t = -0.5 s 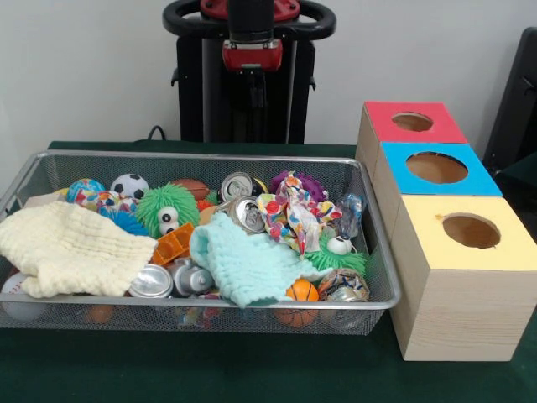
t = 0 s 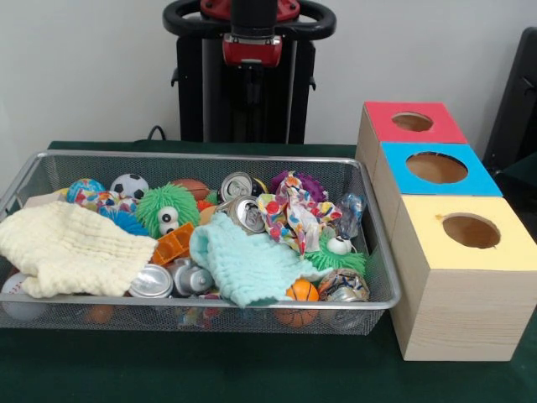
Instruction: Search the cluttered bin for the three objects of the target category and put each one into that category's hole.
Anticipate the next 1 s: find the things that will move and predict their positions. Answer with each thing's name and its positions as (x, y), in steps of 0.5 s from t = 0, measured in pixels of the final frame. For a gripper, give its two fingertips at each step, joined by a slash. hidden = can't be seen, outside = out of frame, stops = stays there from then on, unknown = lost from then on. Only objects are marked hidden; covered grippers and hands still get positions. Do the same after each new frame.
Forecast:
gripper: (250, 100)/(250, 100) (239, 98)/(239, 98) (227, 98)/(227, 98)

